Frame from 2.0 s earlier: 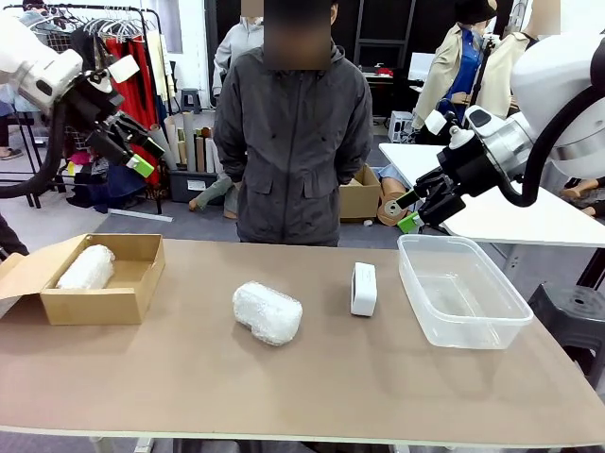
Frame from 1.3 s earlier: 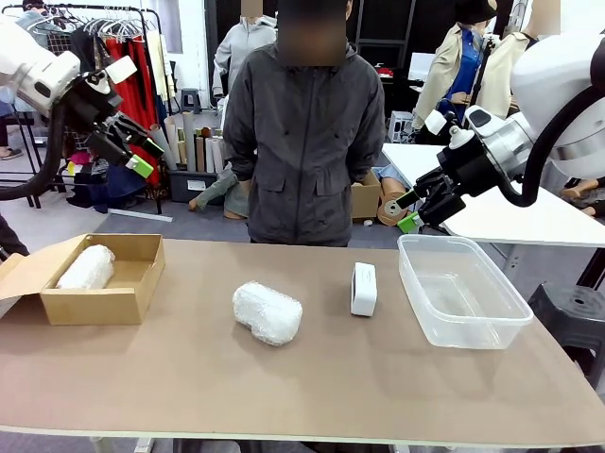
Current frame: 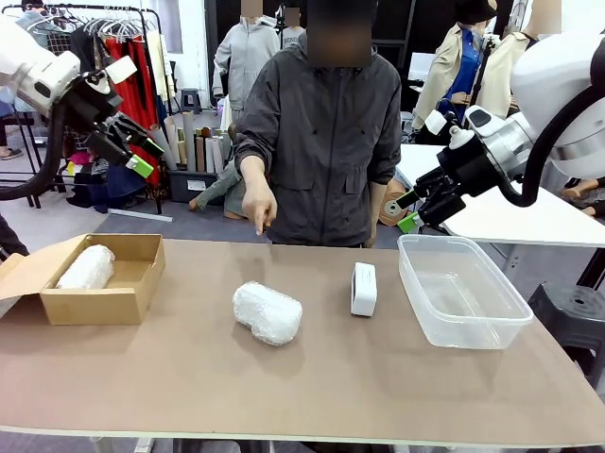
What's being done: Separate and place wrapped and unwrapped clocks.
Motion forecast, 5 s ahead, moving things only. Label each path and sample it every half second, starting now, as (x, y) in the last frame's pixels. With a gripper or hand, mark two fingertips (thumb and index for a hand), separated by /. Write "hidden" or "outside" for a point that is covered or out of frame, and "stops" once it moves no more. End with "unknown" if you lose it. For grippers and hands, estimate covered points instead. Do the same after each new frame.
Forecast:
hand on the left: (268, 225)/(259, 235) (275, 235)/(264, 248) (275, 238)/(264, 252) (272, 238)/(260, 252) (273, 237)/(260, 250) (275, 235)/(262, 248) stops
robot's left gripper: (150, 172)/(161, 154) (150, 172)/(161, 154) (150, 172)/(161, 154) (150, 172)/(161, 154) (150, 172)/(161, 154) (150, 172)/(161, 155) (167, 186)/(180, 168) (194, 235)/(217, 211) (212, 273)/(244, 248) (222, 277)/(255, 251) (227, 284)/(259, 260)

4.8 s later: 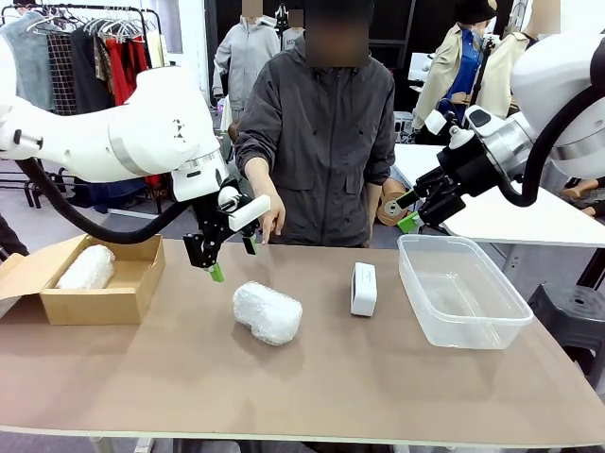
bubble-wrapped clock: (268, 313) (268, 313) (268, 313) (268, 313) (268, 312) (268, 313) (267, 313) (264, 303) (261, 264) (261, 219) (261, 194)
robot's left gripper: (221, 279)/(254, 254) (242, 290)/(273, 269) (254, 297)/(285, 278) (260, 313)/(290, 295) (258, 317)/(288, 299) (257, 320)/(286, 302) (256, 322)/(280, 306) (259, 313)/(275, 302) (255, 269)/(272, 258) (256, 225)/(271, 214) (260, 193)/(276, 182)

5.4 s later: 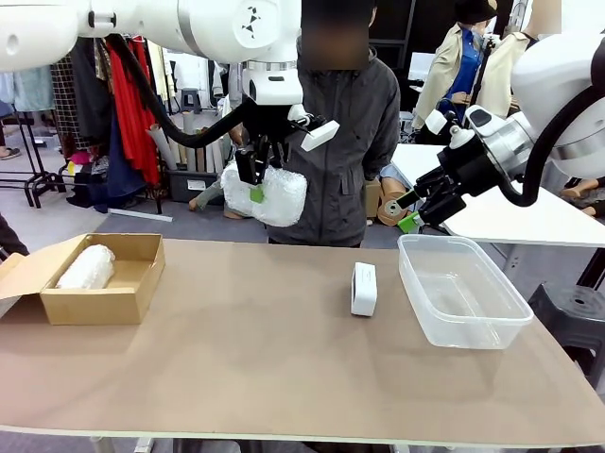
bubble-wrapped clock: (264, 193) (264, 193) (264, 193) (263, 194) (263, 194) (231, 191) (153, 183) (92, 191) (85, 202) (78, 214) (89, 221)
robot's left gripper: (259, 199)/(274, 189) (259, 199)/(275, 188) (259, 199)/(275, 188) (259, 199)/(275, 188) (259, 199)/(275, 188) (232, 198)/(240, 187) (160, 188)/(160, 176) (90, 207)/(77, 192) (93, 218)/(77, 206) (86, 223)/(67, 211) (101, 221)/(73, 216)

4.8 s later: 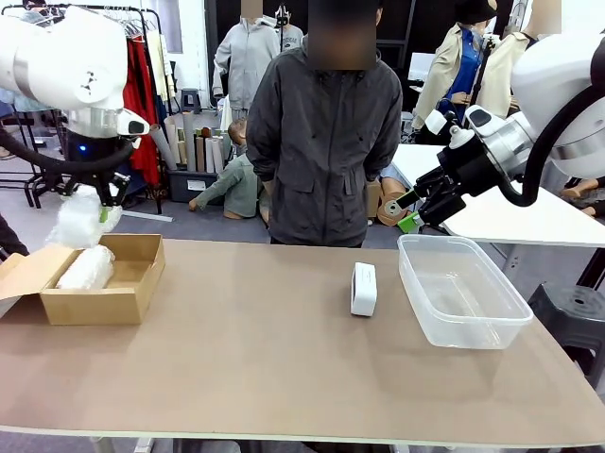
bubble-wrapped clock: (84, 218) (96, 226) (111, 241) (113, 257) (116, 273) (115, 279) (117, 279) (119, 277) stops
robot's left gripper: (100, 219)/(74, 212) (109, 224)/(82, 221) (123, 242)/(100, 238) (132, 255)/(109, 252) (134, 275)/(111, 272) (130, 280)/(108, 277) (132, 279)/(110, 277) (134, 277)/(109, 274) (142, 263)/(103, 259) (143, 250)/(103, 246) (144, 249)/(103, 245)

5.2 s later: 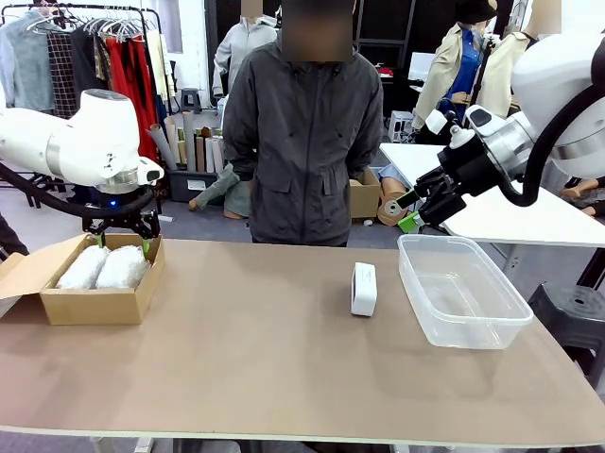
hand on the right: outside outside outside outside outside outside outside outside outside (344, 247)/(348, 258) (359, 253)/(366, 261)
robot's left gripper: (144, 250)/(103, 245) (145, 254)/(106, 249) (146, 245)/(114, 241) (159, 209)/(140, 207) (164, 187)/(155, 185) (156, 175)/(155, 171) (141, 194)/(150, 180) (146, 190)/(156, 167) stops

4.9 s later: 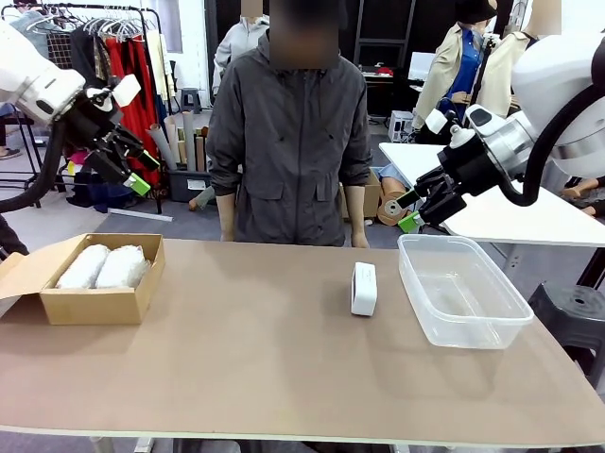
hand on the right: (354, 254)/(361, 263) (378, 248)/(386, 251) (381, 206)/(389, 215) (357, 217)/(372, 233) (348, 220)/(366, 239) (345, 218)/(363, 238) (342, 216)/(360, 237) stops
robot's right gripper: (400, 206)/(401, 226) (400, 206)/(401, 226) (400, 206)/(401, 226) (400, 206)/(401, 226) (400, 206)/(401, 226) (400, 206)/(401, 226) (400, 206)/(401, 226) (401, 225)/(391, 243) (405, 227)/(379, 240) (397, 239)/(363, 244) (394, 241)/(361, 246)

